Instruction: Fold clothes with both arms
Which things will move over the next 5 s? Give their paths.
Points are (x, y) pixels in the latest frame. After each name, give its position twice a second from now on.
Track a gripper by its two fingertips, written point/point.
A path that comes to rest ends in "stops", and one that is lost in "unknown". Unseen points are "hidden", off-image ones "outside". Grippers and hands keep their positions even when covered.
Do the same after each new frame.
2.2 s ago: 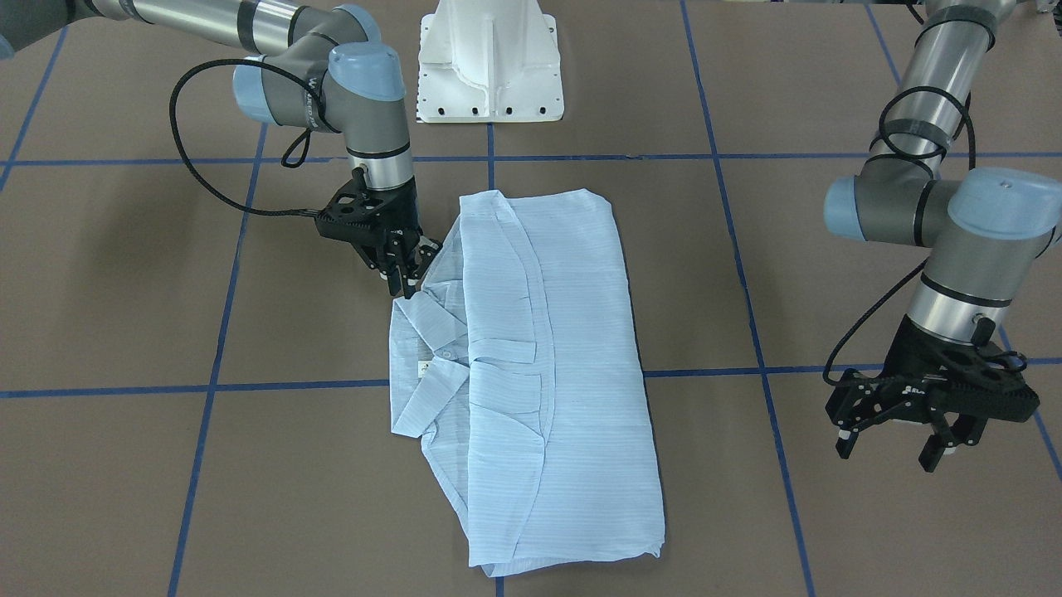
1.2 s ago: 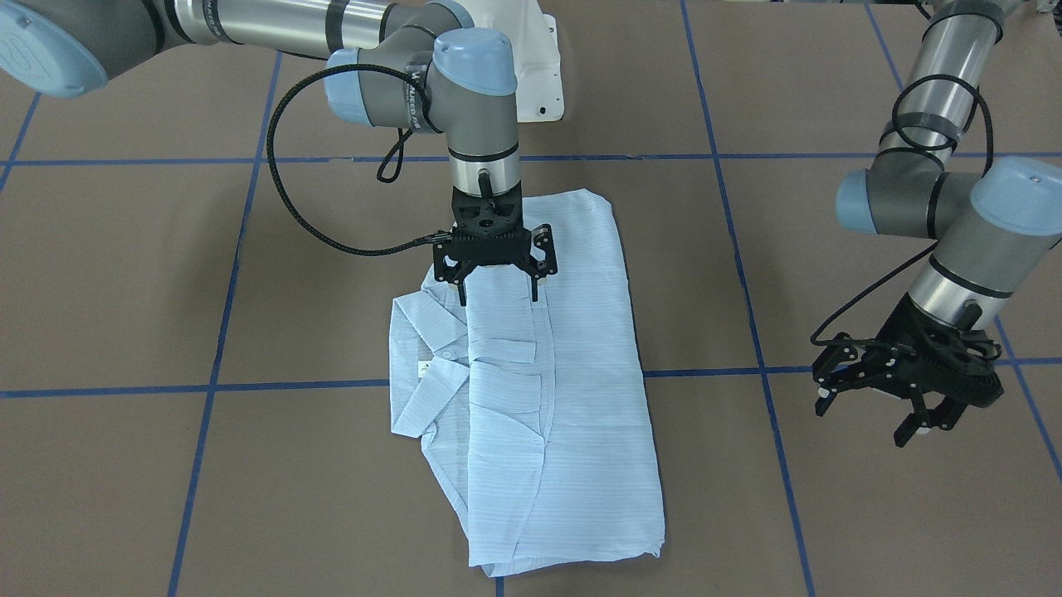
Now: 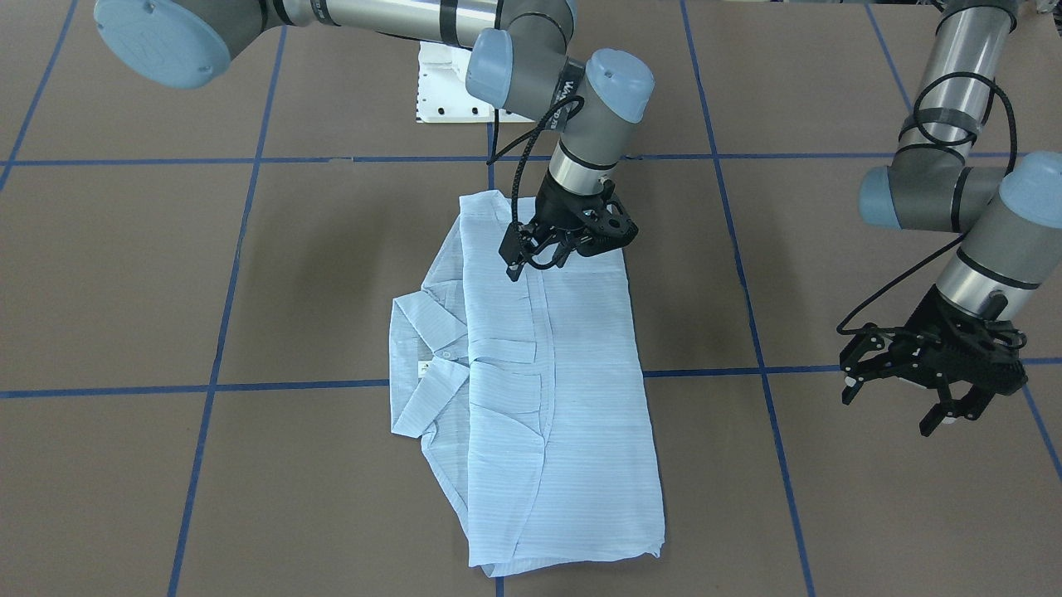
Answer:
robot's right gripper: (555, 265)/(513, 278) (541, 268)/(505, 280) (537, 272)/(503, 284) (545, 271)/(510, 277) (545, 269)/(514, 273) (530, 274)/(522, 275) (531, 274)/(524, 275) (521, 288)/(521, 288) (474, 292)/(474, 292) (399, 281)/(399, 281) (378, 289)/(366, 289)

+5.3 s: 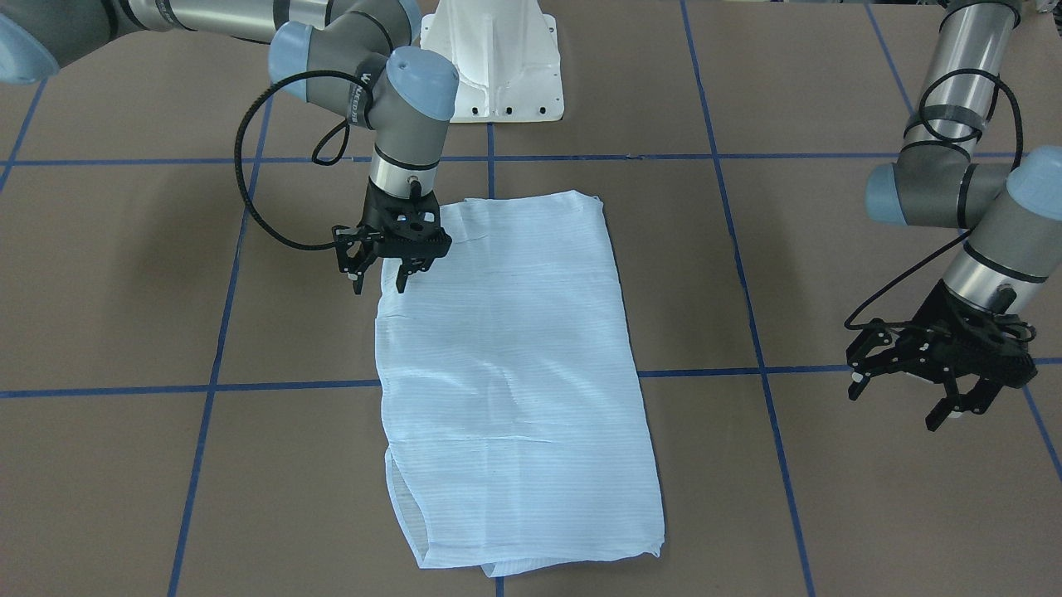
robot's left gripper: (925, 425)/(853, 397) (834, 362)/(771, 335) (692, 272)/(640, 255) (624, 239)/(573, 230) (608, 233)/(572, 229) (595, 234)/(595, 234) (605, 229)/(593, 227) (627, 220)/(586, 215) (616, 213)/(581, 207) (609, 209)/(579, 204) (592, 206)/(591, 206)
robot's right gripper: (396, 290)/(360, 291) (416, 283)/(350, 294) (394, 275)/(329, 288) (393, 276)/(328, 288) (393, 275)/(328, 288) (397, 273)/(333, 283) (410, 264)/(348, 272) (411, 263)/(350, 270) (411, 263)/(349, 270) (412, 262)/(351, 270) (427, 253)/(371, 253)

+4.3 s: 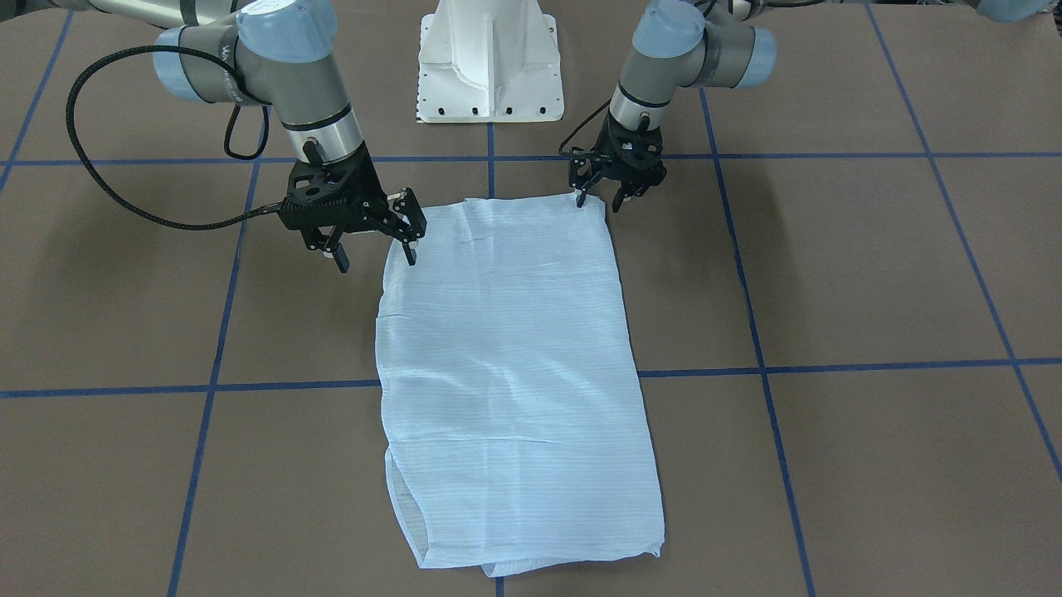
light blue shirt: (514, 385) (514, 385) (514, 385) (514, 385) (514, 385) (514, 385) (514, 384) (512, 365) (505, 312) (500, 272) (503, 310)
robot's left gripper: (612, 211)/(580, 206) (594, 207)/(591, 207) (590, 206)/(589, 206) (589, 205)/(588, 205) (588, 204)/(587, 204) (588, 203)/(587, 203) (587, 203)/(587, 203) (573, 177)/(572, 177) (561, 104)/(560, 104) (562, 106)/(561, 106) (599, 222)/(598, 222)
robot's right gripper: (411, 263)/(350, 270) (417, 259)/(357, 264) (446, 236)/(400, 227) (469, 205)/(434, 187) (482, 215)/(454, 197) (488, 218)/(465, 203) (477, 217)/(476, 217) (470, 210)/(469, 209) (433, 118)/(433, 118) (466, 136)/(465, 136) (484, 255)/(483, 255)

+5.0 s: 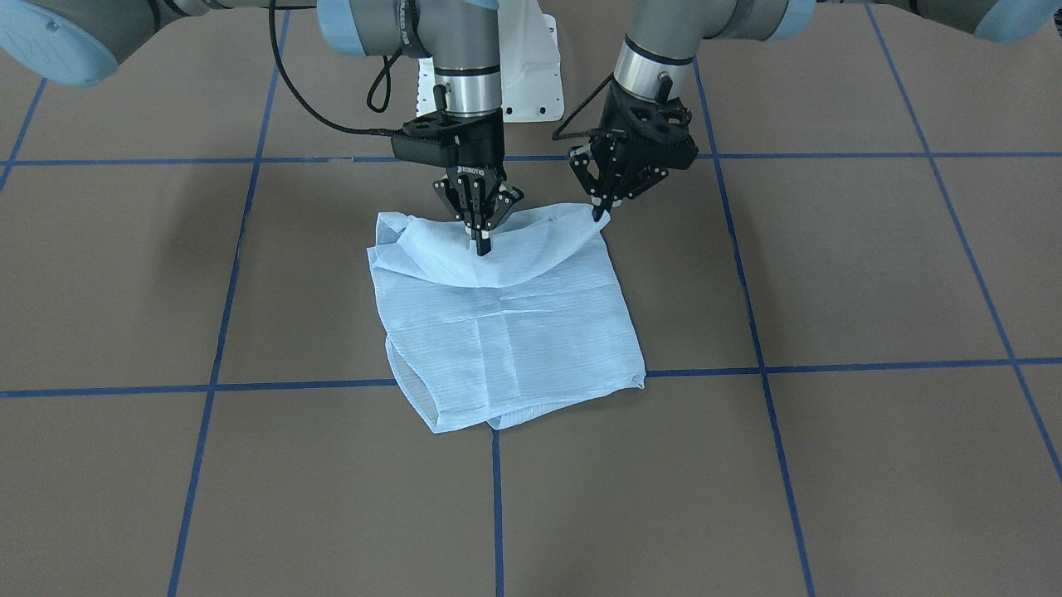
light blue shirt: (503, 310) (508, 324) (513, 337) (518, 351) stops
robot's left gripper: (598, 218)/(597, 218) (614, 310)/(613, 310) (619, 346)/(619, 346) (627, 361)/(626, 361) (635, 376)/(628, 376) (663, 378)/(612, 375) (647, 369)/(587, 363) (636, 370)/(579, 363) (611, 379)/(599, 378) (630, 399)/(629, 399) (648, 414)/(636, 412)
robot's right gripper: (484, 252)/(483, 252) (504, 316)/(503, 315) (513, 364)/(513, 364) (507, 396)/(506, 396) (539, 402)/(508, 393) (518, 404)/(454, 392) (461, 402)/(396, 396) (457, 400)/(392, 397) (459, 398)/(395, 395) (462, 394)/(399, 391) (483, 379)/(422, 374)

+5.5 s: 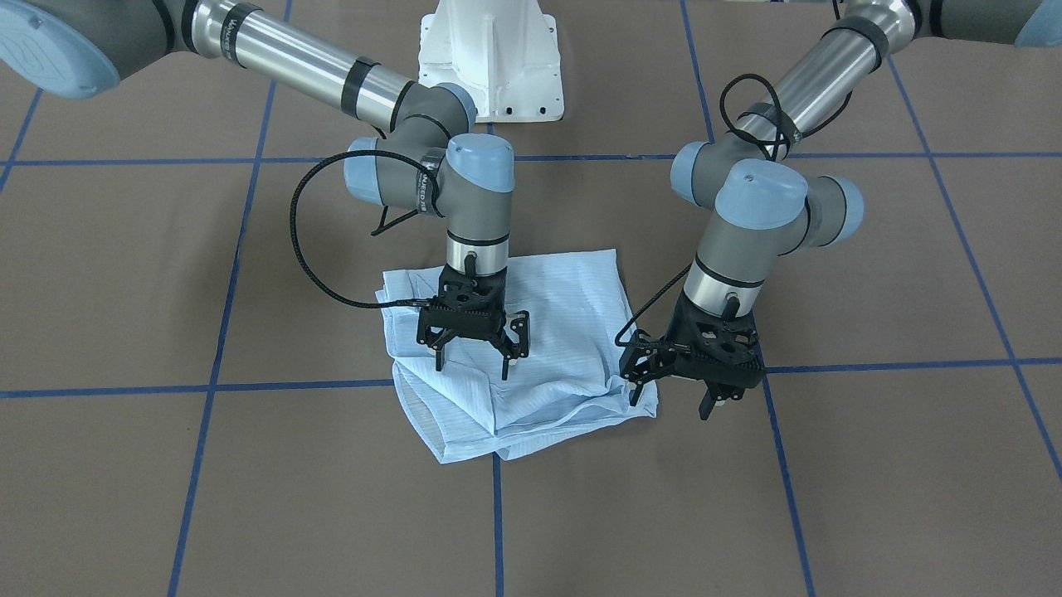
robot's left gripper: (699, 415)/(635, 402) (702, 413)/(638, 400) (709, 403)/(645, 389) (709, 401)/(645, 387) (709, 401)/(644, 387) (709, 401)/(644, 387) (708, 401)/(644, 387) (708, 401)/(643, 387) (707, 401)/(643, 387) (707, 400)/(643, 386) (722, 374)/(656, 358)
robot's right gripper: (502, 377)/(442, 369) (481, 384)/(421, 377) (436, 434)/(370, 426) (434, 460)/(364, 453) (486, 413)/(426, 406) (478, 392)/(445, 390) (472, 383)/(446, 382) (457, 384)/(457, 384) (444, 391)/(444, 391) (449, 401)/(433, 400) (414, 410)/(350, 406)

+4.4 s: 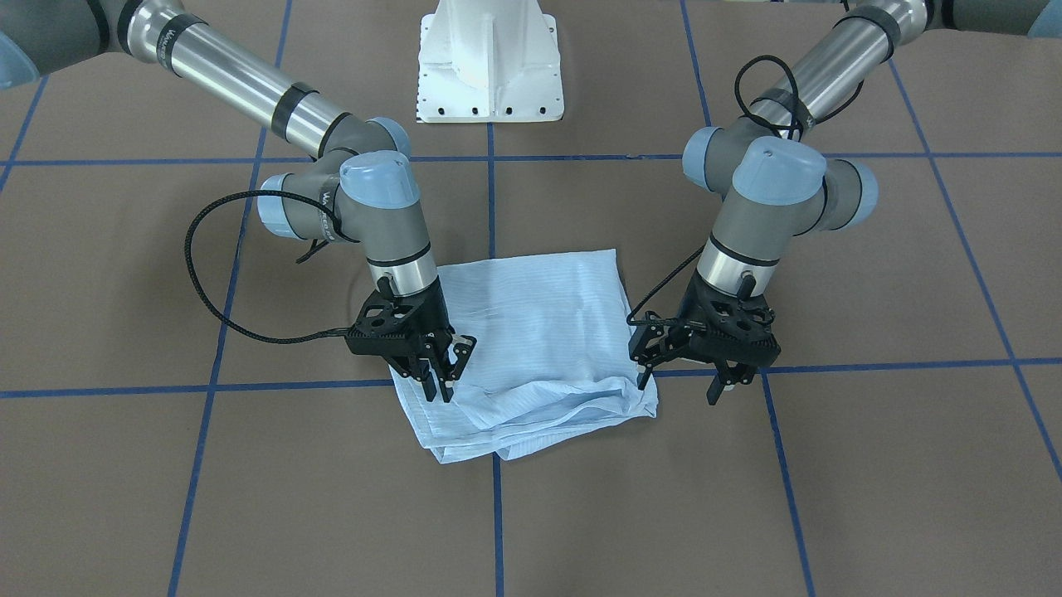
robot's left gripper: (707, 401)/(643, 386) (716, 381)/(651, 365) (813, 312)/(738, 294) (1046, 261)/(960, 237) outside outside outside stops
robot's right gripper: (444, 399)/(438, 398) (430, 411)/(370, 407) (222, 374)/(135, 382) outside outside outside stops

